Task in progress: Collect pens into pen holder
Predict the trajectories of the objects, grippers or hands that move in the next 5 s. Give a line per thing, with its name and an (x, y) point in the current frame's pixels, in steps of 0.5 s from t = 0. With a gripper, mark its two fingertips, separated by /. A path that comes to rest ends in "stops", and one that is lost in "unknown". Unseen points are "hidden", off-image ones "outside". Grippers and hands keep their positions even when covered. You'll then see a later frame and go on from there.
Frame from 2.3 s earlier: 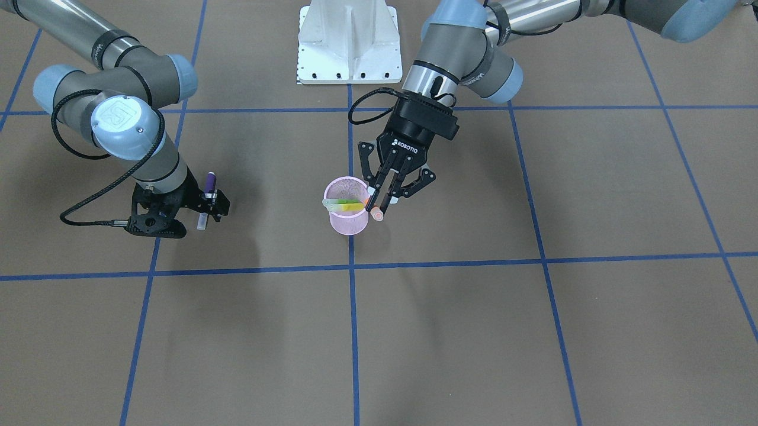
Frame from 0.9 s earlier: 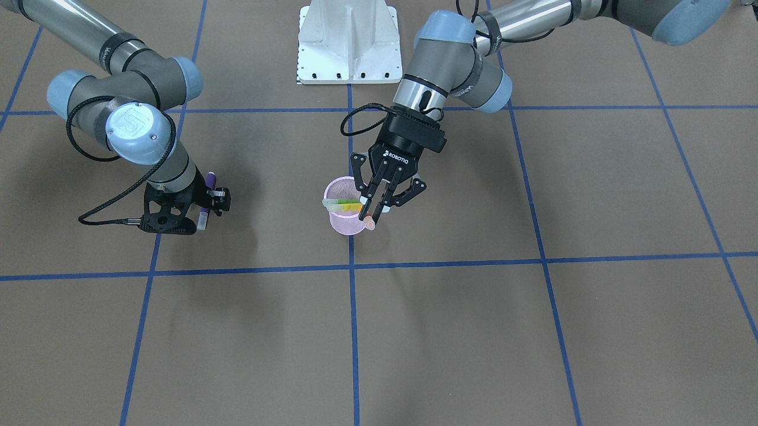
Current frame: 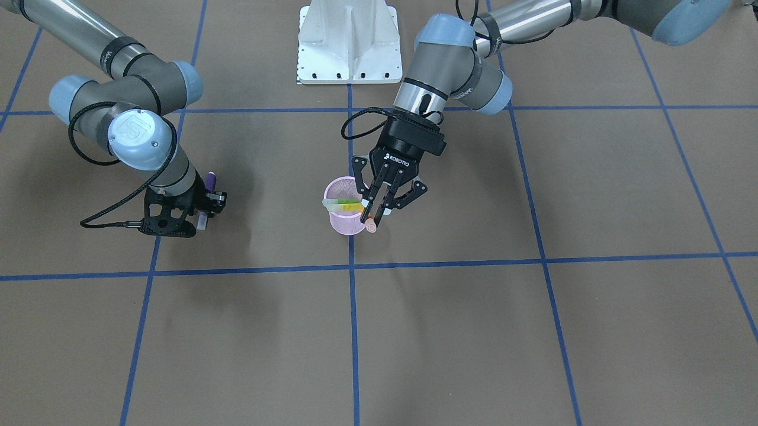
robot's left gripper: (372, 227)/(363, 223) (372, 227)/(363, 223) (372, 227)/(363, 223) (371, 226)/(362, 223) (371, 226)/(362, 222) (370, 226)/(362, 222) (371, 226)/(362, 222) (371, 226)/(362, 222) (365, 224)/(357, 220) (359, 217)/(351, 213) (353, 207)/(345, 204)

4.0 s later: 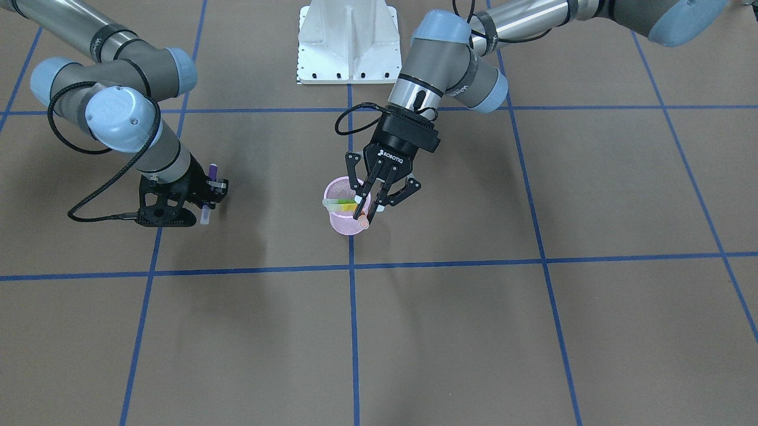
purple highlighter pen: (210, 194) (209, 196) (209, 199) (209, 201) (222, 209) (238, 213) (272, 201) (305, 188) (326, 183) (333, 186) (339, 189)
robot's left gripper: (365, 224)/(356, 220) (359, 216)/(350, 212) (353, 206)/(345, 203) (357, 204)/(335, 195) (373, 206)/(331, 186) (465, 249)/(420, 232) (532, 263)/(488, 248) (551, 269)/(507, 256) (558, 273)/(514, 261) stops
robot's right gripper: (214, 207)/(206, 207) (210, 207)/(202, 207) (209, 207)/(200, 208) (215, 213)/(205, 214) (225, 223)/(215, 225) (248, 221)/(238, 226) (293, 208)/(283, 213) (329, 188)/(320, 193) (337, 189)/(328, 194) (344, 191)/(336, 196) (350, 193)/(342, 198)

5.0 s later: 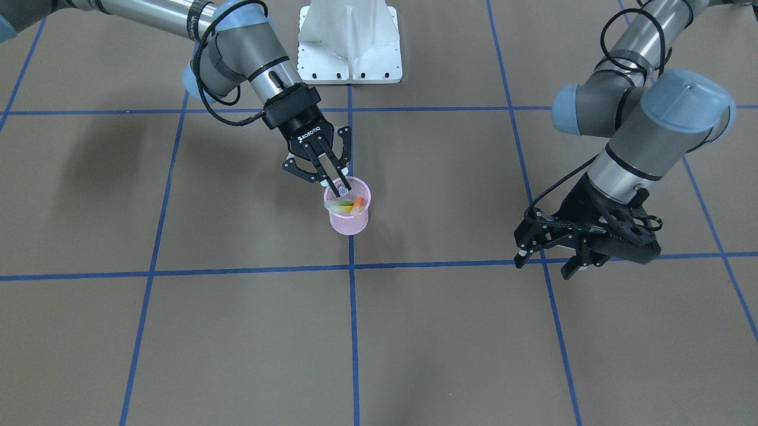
purple highlighter pen: (339, 189) (344, 193) (349, 196) stops
robot's left gripper: (561, 276)/(517, 265) (561, 277)/(518, 266) (561, 277)/(518, 266) (591, 276)/(546, 263) (665, 283)/(610, 265) (751, 266)/(695, 248) outside/(737, 226) outside outside outside outside
robot's right gripper: (350, 193)/(342, 197) (351, 195)/(342, 200) (366, 183)/(334, 202) (369, 163)/(323, 189) (297, 173)/(244, 193) (128, 210)/(74, 218) (7, 237)/outside outside outside outside outside

